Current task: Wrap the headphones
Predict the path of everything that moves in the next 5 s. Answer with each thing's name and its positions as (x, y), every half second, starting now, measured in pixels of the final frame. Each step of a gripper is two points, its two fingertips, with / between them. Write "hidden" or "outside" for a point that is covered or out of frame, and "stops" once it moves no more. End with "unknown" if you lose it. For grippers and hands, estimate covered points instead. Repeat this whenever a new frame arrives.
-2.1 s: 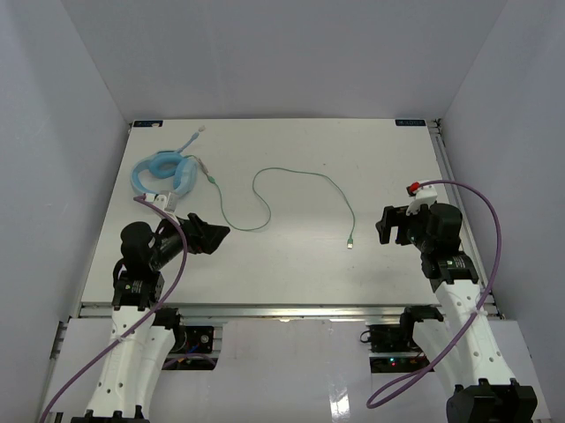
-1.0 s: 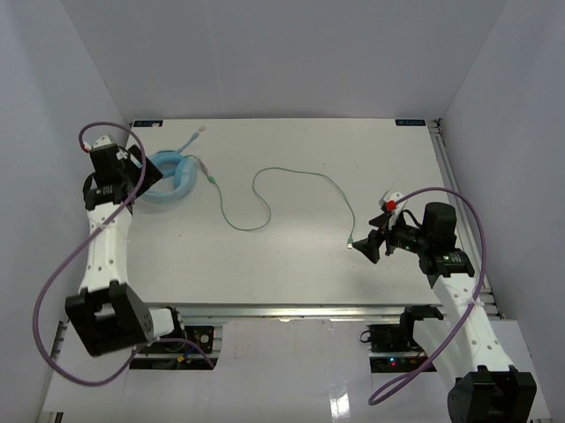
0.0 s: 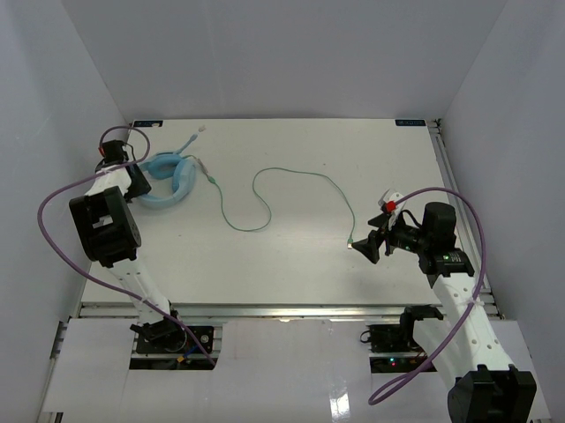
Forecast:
light blue headphones: (166, 177) (188, 171) (249, 156) (286, 146) (283, 139) (280, 130) (266, 107) (234, 96) (230, 109) (243, 141) (240, 120)
green headphone cable: (270, 196) (277, 197) (297, 198) (318, 199) (314, 193) (314, 190) (311, 182) (293, 192) (287, 197) (297, 200) (303, 181)
robot's left gripper: (130, 201)/(145, 193) (141, 197)/(144, 195) (231, 167)/(235, 166) (255, 147)/(258, 146) (249, 144)/(253, 143) (249, 140)/(252, 139) (231, 120)/(235, 118) (200, 118)/(204, 116) (192, 124)/(196, 122) (215, 181)/(219, 181) (190, 125)/(194, 123)
robot's right gripper: (352, 243)/(367, 222) (352, 243)/(367, 222) (337, 225)/(349, 205) (317, 188)/(321, 169) (309, 185)/(316, 164) (279, 211)/(276, 196) (272, 245)/(268, 233) (272, 237)/(272, 233) (283, 208)/(283, 205) (314, 166)/(323, 146) (299, 232)/(308, 212)

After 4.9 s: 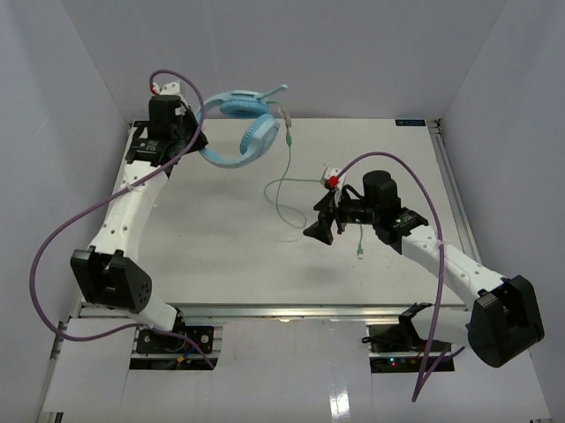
light blue headphones: (241, 126) (236, 103) (237, 106) (228, 102) (223, 111) (269, 205) (271, 217) (261, 211) (250, 182) (238, 186) (248, 206)
green headphone cable: (303, 184) (305, 172) (299, 174) (294, 183) (296, 185) (322, 198) (326, 212) (311, 208) (317, 192) (320, 201) (321, 202)
robot's left gripper: (201, 139)/(205, 137) (197, 117)/(202, 115) (201, 121)/(205, 119) (193, 118)/(197, 116) (182, 127)/(187, 125) (231, 191)/(235, 192) (239, 194)/(243, 196) (225, 192)/(230, 194) (205, 168)/(209, 169) (195, 166)/(199, 168) (207, 183)/(211, 185)
robot's right gripper: (303, 231)/(313, 208) (284, 200)/(290, 177) (257, 216)/(255, 188) (260, 241)/(260, 241) (287, 201)/(287, 201) (315, 133)/(315, 133) (340, 133)/(340, 133) (323, 129)/(323, 129) (339, 114)/(339, 114) (352, 135)/(352, 135) (338, 116)/(338, 116)

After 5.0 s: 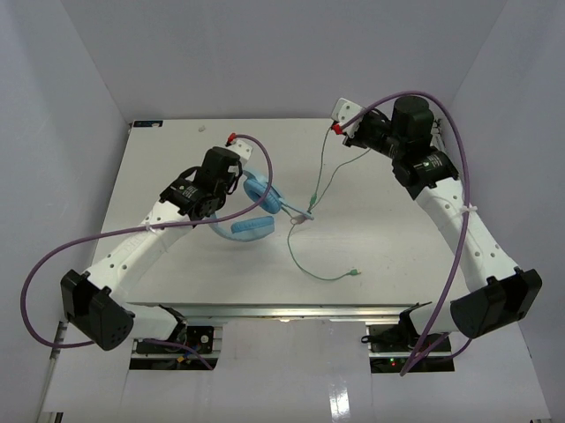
light blue headphones: (248, 206) (260, 200) (254, 192) (266, 204) (278, 211) (296, 189) (303, 136) (300, 102) (262, 59) (244, 77) (238, 105)
green headphone cable: (321, 202) (323, 201) (325, 204) (332, 194) (331, 196) (314, 207) (302, 206) (296, 194) (272, 170) (258, 162) (257, 166)
robot's left gripper: (207, 183)/(211, 185) (221, 180)/(226, 182) (209, 175)/(213, 176) (230, 195)/(234, 197) (250, 194)/(253, 196) (270, 171)/(273, 172) (272, 128)/(276, 129) (259, 102)/(264, 102) (221, 69)/(225, 67) (194, 83)/(198, 82) (181, 108)/(187, 107)
robot's right gripper: (338, 116)/(338, 116) (341, 115)/(341, 115) (353, 144)/(353, 144) (346, 105)/(346, 105) (327, 121)/(328, 121) (299, 150)/(299, 150) (278, 182)/(278, 178) (259, 214)/(257, 211) (249, 264)/(244, 258) (253, 281)/(253, 280) (272, 243)/(272, 243)

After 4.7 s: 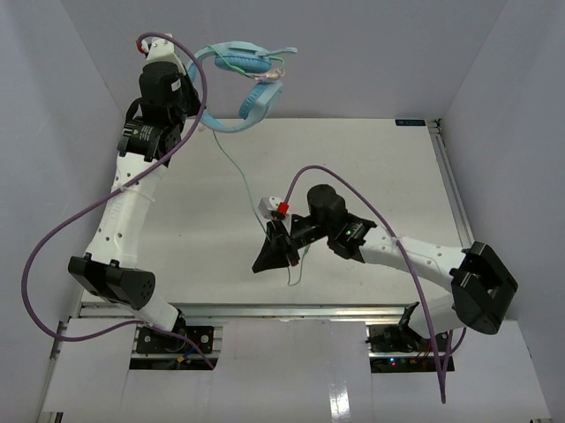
light blue headphones: (240, 84) (237, 116) (235, 149) (248, 186) (266, 212) (274, 199) (281, 155) (278, 103) (264, 110) (264, 164) (279, 214)
green headphone cable: (255, 160) (258, 169) (263, 177) (278, 188) (289, 201) (288, 195) (285, 167) (283, 125) (273, 125) (273, 167) (289, 211)
robot's left gripper: (190, 92)/(195, 91) (180, 111)/(185, 110) (189, 146)/(193, 146) (210, 186)/(214, 187) (235, 201)/(239, 203) (246, 188)/(249, 190) (251, 138)/(255, 139) (226, 91)/(231, 91) (210, 92)/(215, 91) (220, 172)/(225, 174) (250, 201)/(254, 203)
robot's right gripper: (252, 270)/(252, 270) (278, 241)/(278, 241) (295, 196)/(295, 196) (302, 145)/(302, 145) (296, 145)/(297, 145) (271, 172)/(271, 172) (262, 213)/(261, 211) (263, 239)/(262, 237) (265, 237)/(265, 237) (283, 197)/(283, 197) (302, 200)/(302, 200)

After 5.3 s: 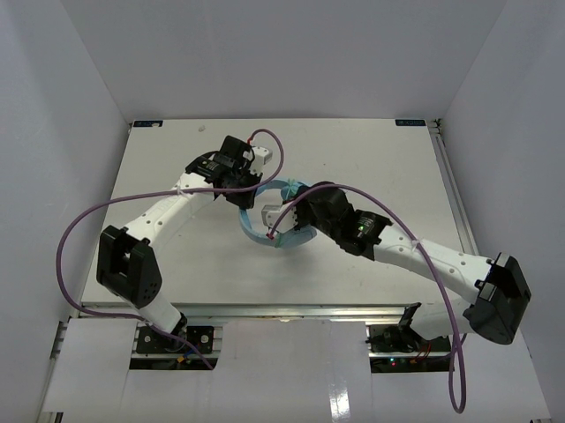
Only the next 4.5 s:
light blue headphones: (281, 213) (288, 225) (290, 236) (290, 235) (291, 219) (294, 198) (296, 193) stops
green headphone cable: (290, 211) (295, 224) (297, 234) (297, 231) (298, 214) (299, 192) (303, 188) stops
robot's left gripper: (250, 205)/(254, 207) (262, 217)/(265, 219) (264, 217)/(267, 219) (263, 217)/(266, 220) (264, 202)/(267, 203) (261, 190)/(265, 191) (256, 180)/(278, 184) (264, 151)/(287, 156) (219, 186)/(243, 202) (209, 207)/(233, 218)
robot's right gripper: (300, 187)/(300, 187) (293, 178)/(293, 178) (302, 184)/(301, 170) (320, 186)/(321, 161) (349, 179)/(366, 155) (354, 198)/(374, 177) (355, 205)/(376, 183) (359, 210)/(381, 191) (372, 205)/(399, 194) (379, 205)/(408, 198)

